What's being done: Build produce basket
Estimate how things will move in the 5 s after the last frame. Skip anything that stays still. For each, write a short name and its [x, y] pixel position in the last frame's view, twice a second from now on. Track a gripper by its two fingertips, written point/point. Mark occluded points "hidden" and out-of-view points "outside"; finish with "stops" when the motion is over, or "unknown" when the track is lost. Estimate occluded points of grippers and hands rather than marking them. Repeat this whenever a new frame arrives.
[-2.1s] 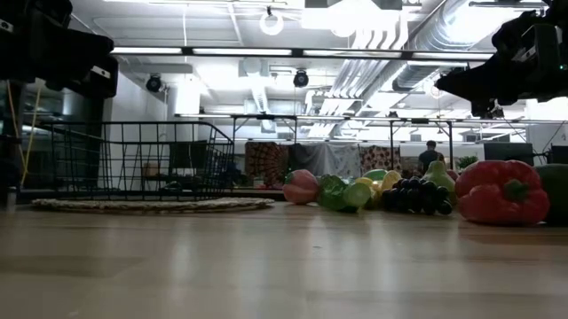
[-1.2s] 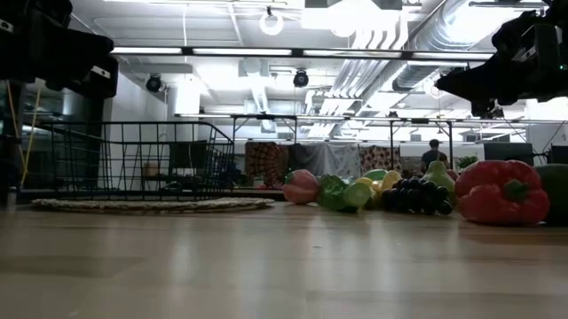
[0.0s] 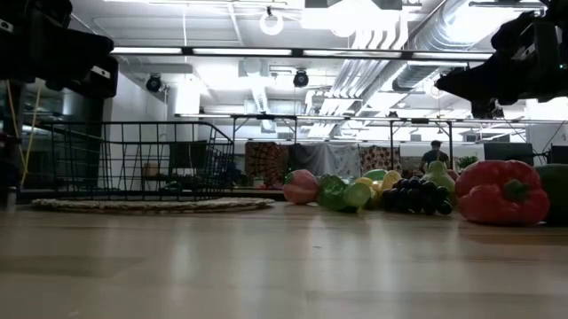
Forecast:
green pear: [438, 183] [438, 183] [438, 183] [438, 183] [438, 183] [425, 171] [405, 152] [385, 133] [373, 114] [362, 94] [350, 87]
robot's left gripper: [109, 45]/[109, 45] [109, 45]/[109, 45] [109, 45]/[109, 45] [109, 45]/[109, 45] [109, 45]/[109, 45] [109, 45]/[109, 45] [109, 45]/[109, 45] [109, 45]/[109, 45] [109, 45]/[109, 45] [115, 6]/[115, 6] [160, 42]/[155, 33]
robot's right gripper: [438, 88]/[438, 88] [437, 36]/[437, 36] [428, 110]/[443, 115] [433, 145]/[450, 149] [428, 160]/[446, 164] [431, 160]/[440, 162] [435, 160]/[436, 160] [392, 117]/[392, 117] [363, 65]/[363, 66] [358, 56]/[358, 56] [346, 54]/[346, 55]

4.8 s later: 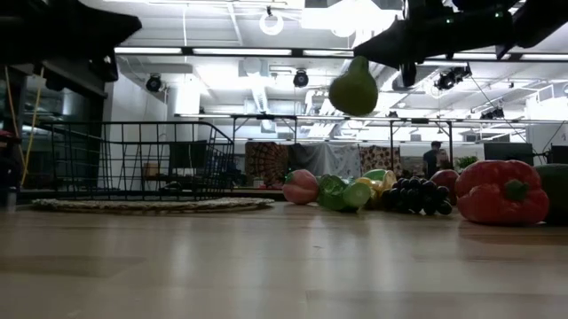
green pear: [354, 90] [347, 84] [341, 79] [333, 73] [328, 68] [328, 68] [325, 66] [315, 65] [303, 68] [301, 58] [298, 62]
robot's left gripper: [143, 27]/[141, 25] [187, 55]/[187, 36] [221, 58]/[226, 45] [233, 78]/[245, 71] [240, 70]/[249, 60] [253, 70]/[261, 50] [280, 75]/[291, 60] [302, 85]/[318, 73] [308, 78]/[320, 59] stops
robot's right gripper: [353, 54]/[353, 54] [343, 51]/[343, 51] [343, 47]/[343, 47] [332, 28]/[332, 28] [332, 28]/[332, 29] [332, 28]/[332, 29] [332, 23]/[332, 23] [309, 23]/[309, 23] [289, 19]/[289, 19] [289, 9]/[289, 9] [289, 10]/[288, 10]

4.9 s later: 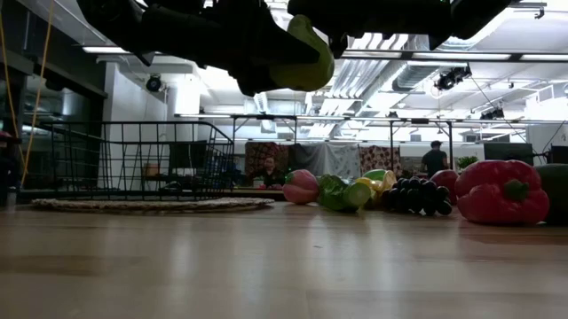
green pear: [302, 58] [285, 78] [229, 63] [181, 84] [148, 140] [146, 158] [146, 159] [142, 167] [143, 172] [136, 176] [136, 176]
robot's left gripper: [311, 77]/[318, 58] [294, 97]/[305, 89] [233, 78]/[246, 73] [174, 102]/[195, 102] [135, 147]/[163, 154] [132, 164]/[162, 172] [129, 163]/[161, 169] [130, 173]/[162, 178] [134, 170]/[166, 176] [132, 170]/[167, 178] [173, 116]/[202, 117]
robot's right gripper: [289, 10]/[289, 10] [289, 8]/[288, 20] [304, 17]/[306, 31] [305, 31]/[310, 45] [306, 41]/[312, 54] stops

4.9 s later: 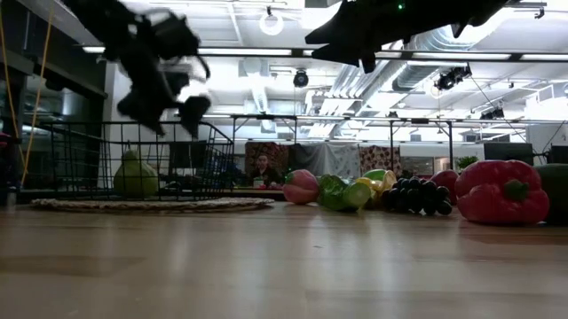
yellow star fruit: [384, 189] [384, 189] [384, 189] [384, 189] [384, 189] [385, 189] [392, 191] [382, 158] [372, 126] [296, 53] [270, 23]
robot's left gripper: [166, 132]/[196, 136] [186, 85]/[210, 70] [189, 78]/[209, 61] [212, 43]/[214, 13] [211, 47]/[215, 20] [211, 48]/[215, 21] [211, 49]/[215, 22] [211, 49]/[215, 22] [211, 49]/[215, 22] [215, 41]/[214, 9] [241, 45]/[240, 19]
robot's right gripper: [306, 43]/[312, 56] [307, 43]/[313, 56] [312, 59]/[320, 68] [346, 114]/[360, 118] [376, 167]/[394, 168] [386, 175]/[399, 175] [399, 179]/[411, 179] [407, 178]/[408, 178] [371, 111]/[371, 111] [304, 38]/[304, 38] [283, 13]/[283, 13]

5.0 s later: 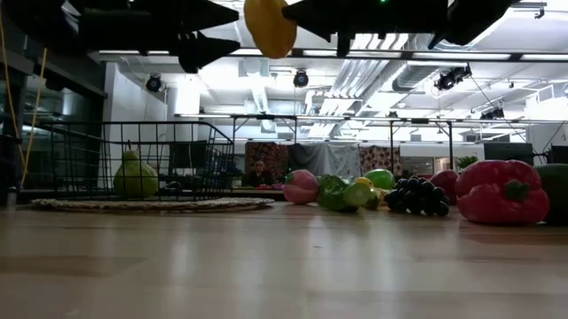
yellow star fruit: [270, 23] [271, 21] [271, 20] [271, 19] [271, 21] [272, 23] [272, 26] [239, 34] [212, 43] [207, 57] [201, 70]
robot's left gripper: [241, 45]/[240, 19] [258, 36]/[254, 11] [257, 32]/[256, 21] [256, 24]/[256, 13] [269, 37]/[272, 25] [269, 33]/[270, 28] [265, 34]/[266, 33] [233, 47]/[233, 46] [201, 50]/[201, 49] [195, 48]/[195, 48] [193, 77]/[194, 76]
robot's right gripper: [283, 13]/[283, 13] [283, 11]/[283, 11] [283, 10]/[283, 10] [283, 9]/[283, 9] [284, 11]/[284, 12] [283, 10]/[284, 11] [287, 17]/[290, 23] [304, 38]/[312, 49] [335, 68]/[339, 74] [365, 31]/[364, 45] [368, 29]/[367, 43]

